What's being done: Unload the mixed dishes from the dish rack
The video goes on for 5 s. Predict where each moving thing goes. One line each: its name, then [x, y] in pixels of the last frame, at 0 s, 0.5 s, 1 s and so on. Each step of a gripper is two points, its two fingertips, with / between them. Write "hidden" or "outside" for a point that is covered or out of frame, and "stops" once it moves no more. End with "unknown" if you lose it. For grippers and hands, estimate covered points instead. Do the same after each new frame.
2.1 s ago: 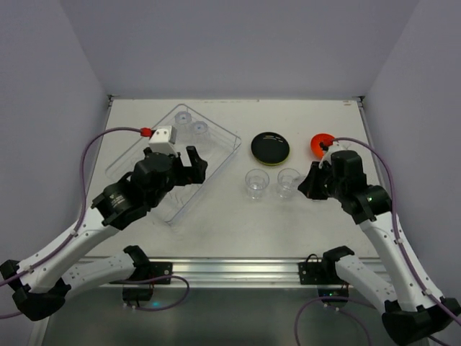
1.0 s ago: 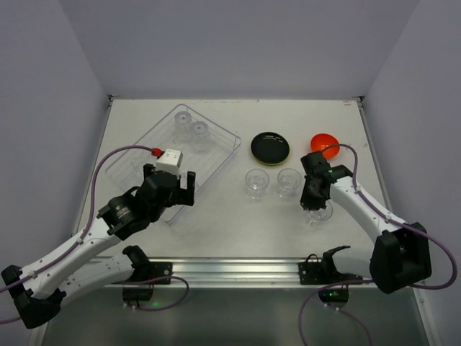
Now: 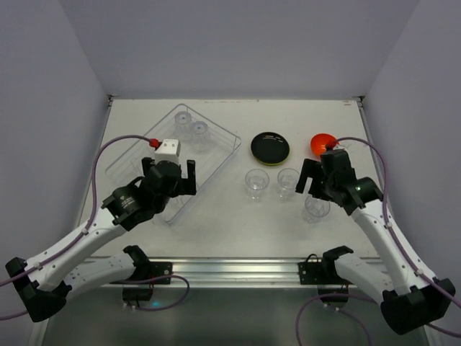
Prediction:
clear drinking glass: [200, 135] [200, 135] [200, 135] [200, 135] [200, 135] [200, 135] [204, 130] [227, 145] [257, 176] [270, 186] [272, 184]
robot's left gripper: [165, 175]/[193, 177] [173, 131]/[200, 128] [188, 123]/[212, 121] [189, 129]/[211, 129] [188, 130]/[209, 130] [193, 133]/[209, 132] [198, 125]/[217, 125] [220, 145]/[233, 148] [252, 174]/[256, 178] [263, 185]/[266, 189] [259, 177]/[267, 184]
robot's right gripper: [298, 186]/[322, 193] [295, 167]/[318, 168] [289, 170]/[311, 169] [287, 170]/[309, 169] [286, 171]/[308, 169] [285, 172]/[306, 170] [285, 172]/[306, 170] [274, 183]/[291, 174] [270, 201]/[270, 187] [274, 205]/[272, 196] [274, 200]/[274, 200]

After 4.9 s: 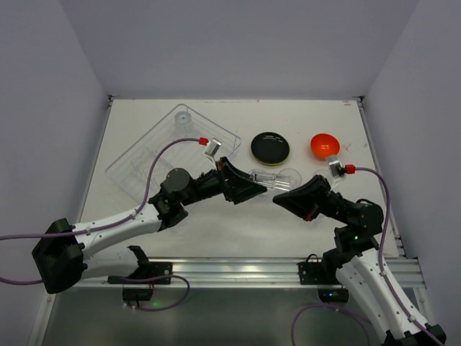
clear drinking glass: [271, 184] [280, 183] hidden hidden [274, 212] stops
robot's left gripper: [262, 181]/[266, 188] [191, 157]/[216, 157] [151, 180]/[181, 181] [149, 181]/[179, 182] [148, 181]/[177, 182] [148, 181]/[178, 182] [151, 175]/[181, 175] [161, 132]/[185, 124] [168, 119]/[191, 113] [174, 127]/[196, 122] [174, 129]/[195, 125]
robot's right gripper: [274, 199]/[274, 199] [277, 191]/[277, 191] [282, 200]/[282, 200] [272, 213]/[273, 213] [265, 216]/[265, 216] [263, 217]/[270, 214] [262, 211]/[279, 205] [257, 183]/[280, 174] [263, 177]/[287, 171] [261, 179]/[284, 172] [260, 179]/[283, 173]

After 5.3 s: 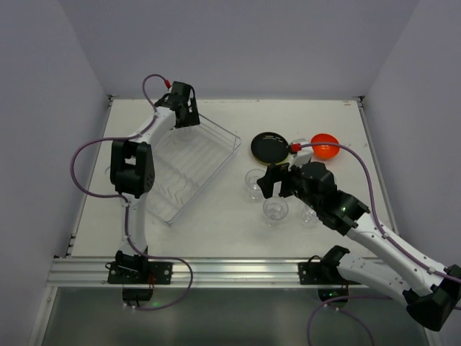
clear drinking glass: [183, 125] [186, 125] [199, 123] [224, 133] [240, 162] [245, 169] [250, 168] hidden [235, 206] [234, 211] [234, 213]
robot's left gripper: [174, 127]/[194, 123] [178, 124]/[193, 121] [184, 113]/[201, 111] [210, 133]/[221, 132] [235, 161]/[234, 163] [242, 172]/[240, 174] [219, 158]/[231, 157] [127, 175]/[155, 166] [114, 184]/[143, 174] stops
robot's right gripper: [258, 180]/[282, 173] [258, 180]/[281, 173] [260, 180]/[283, 173] [267, 176]/[285, 168] [256, 187]/[258, 175] [250, 185]/[249, 181] [256, 179]/[257, 179] [232, 193]/[232, 193] [228, 210]/[228, 210] [226, 218]/[227, 217] [222, 224]/[232, 213]

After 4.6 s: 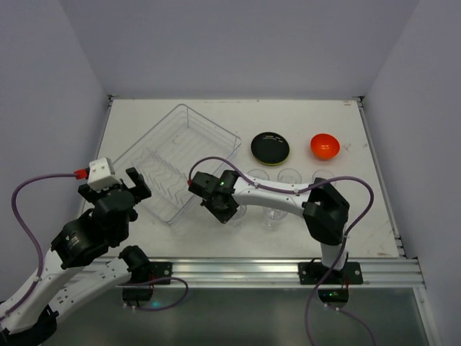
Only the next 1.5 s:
robot's left gripper: [112, 185]/[141, 175] [112, 184]/[141, 174] [97, 175]/[124, 161] [90, 168]/[121, 158]
robot's right gripper: [227, 219]/[227, 219] [218, 224]/[236, 206] [282, 157]/[312, 153] [348, 183]/[379, 187]

